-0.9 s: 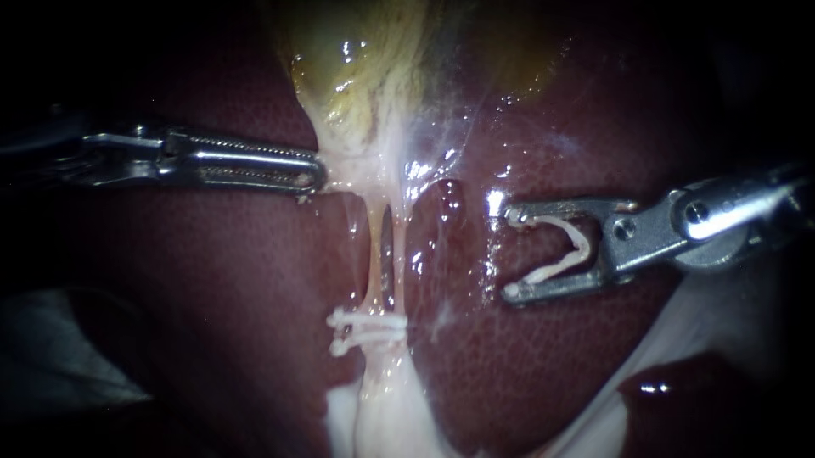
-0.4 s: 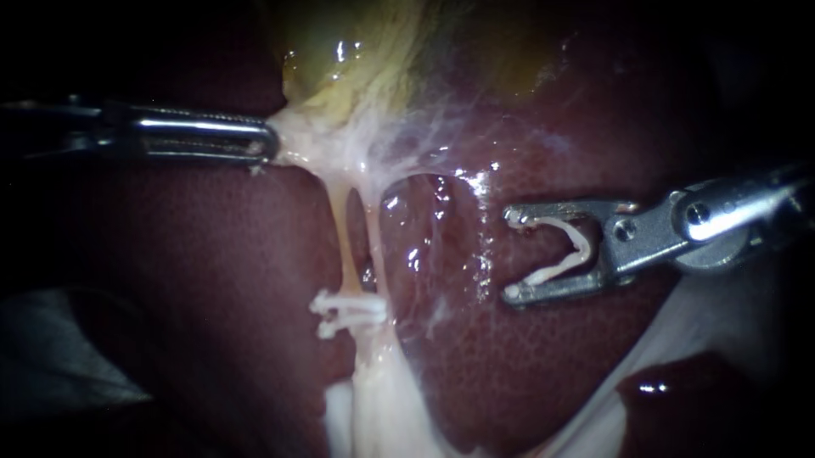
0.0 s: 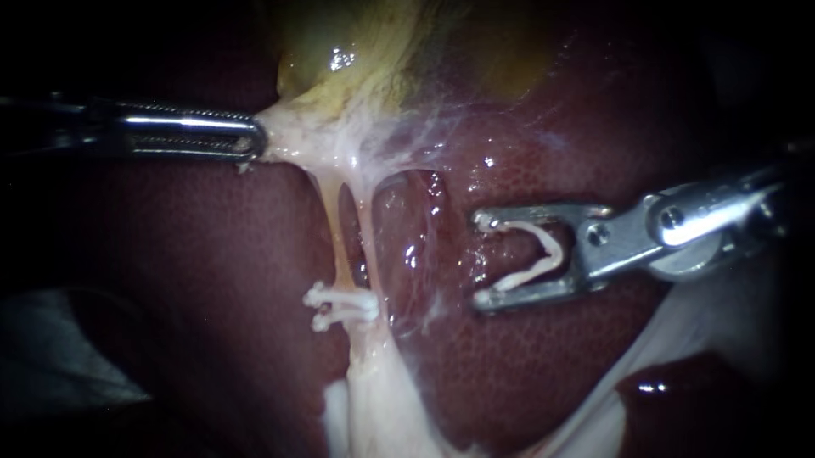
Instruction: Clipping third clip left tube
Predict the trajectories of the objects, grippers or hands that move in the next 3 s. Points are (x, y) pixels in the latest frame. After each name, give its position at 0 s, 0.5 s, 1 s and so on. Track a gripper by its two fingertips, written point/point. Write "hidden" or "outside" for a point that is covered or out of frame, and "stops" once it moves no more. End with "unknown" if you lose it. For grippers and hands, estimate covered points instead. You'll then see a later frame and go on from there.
white surgical clip: (525, 257) (442, 260) (401, 260) (375, 256) (346, 249) (335, 251) (329, 249)
right gripper: (472, 219)/(474, 303) (399, 226)/(388, 307) (363, 228)/(350, 298) (335, 227)/(326, 291) (306, 225)/(299, 281) (290, 226)/(287, 286) (280, 246)/(280, 257)

